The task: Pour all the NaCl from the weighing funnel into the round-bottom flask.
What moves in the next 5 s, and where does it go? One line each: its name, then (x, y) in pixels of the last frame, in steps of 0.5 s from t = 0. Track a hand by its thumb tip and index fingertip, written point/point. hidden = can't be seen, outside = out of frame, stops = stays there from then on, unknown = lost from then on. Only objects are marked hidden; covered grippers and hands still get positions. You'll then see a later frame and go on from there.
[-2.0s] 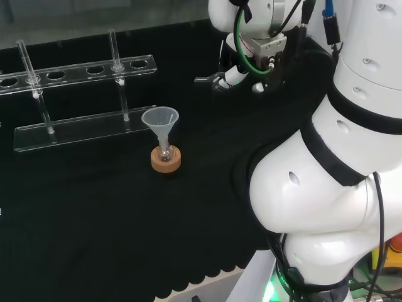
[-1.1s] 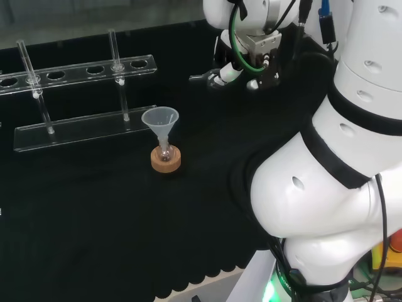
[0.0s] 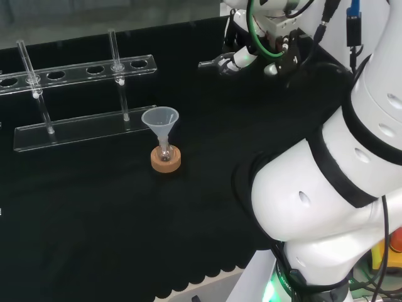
glass weighing funnel: (218, 62) (211, 67) (205, 71) (200, 76) (197, 83) (193, 88) (188, 90) (184, 88) stops
white NaCl powder: (231, 66) (225, 70) (219, 73) (213, 78) (209, 83) (202, 88) (195, 90) (188, 89) (185, 89) stops
five-fingered robot hand: (222, 69)/(225, 54) (217, 74)/(218, 58) (211, 79)/(212, 63) (206, 84)/(206, 68) (204, 91)/(202, 74) (201, 95)/(196, 78) (196, 97)/(191, 79) (193, 95)/(186, 77) (191, 95)/(183, 77) stops

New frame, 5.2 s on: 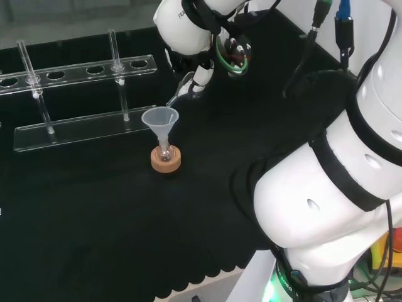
glass weighing funnel: (183, 88) (181, 88) (180, 89) (180, 92) (179, 92) (178, 89) (180, 82) (181, 76) (181, 71) (178, 73) (175, 75)
white NaCl powder: (185, 89) (183, 90) (180, 94) (172, 125) (168, 144) (165, 158) stops
five-fingered robot hand: (193, 95)/(181, 77) (193, 94)/(179, 78) (193, 96)/(177, 80) (194, 99)/(177, 83) (193, 97)/(176, 82) (192, 93)/(175, 79) (193, 86)/(176, 73) (194, 78)/(177, 67) (195, 73)/(178, 62) (193, 75)/(175, 63) (190, 77)/(172, 64)

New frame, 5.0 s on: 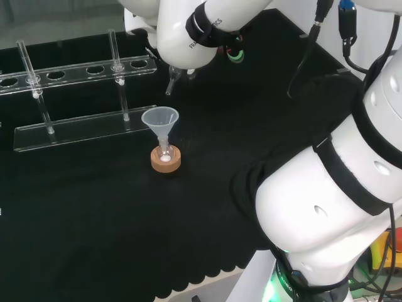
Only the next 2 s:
glass weighing funnel: (175, 75) (174, 70) (174, 66) (171, 66) (163, 70)
five-fingered robot hand: (190, 77)/(172, 64) (189, 74)/(172, 60) (188, 72)/(173, 57) (185, 74)/(171, 58) (176, 77)/(163, 61)

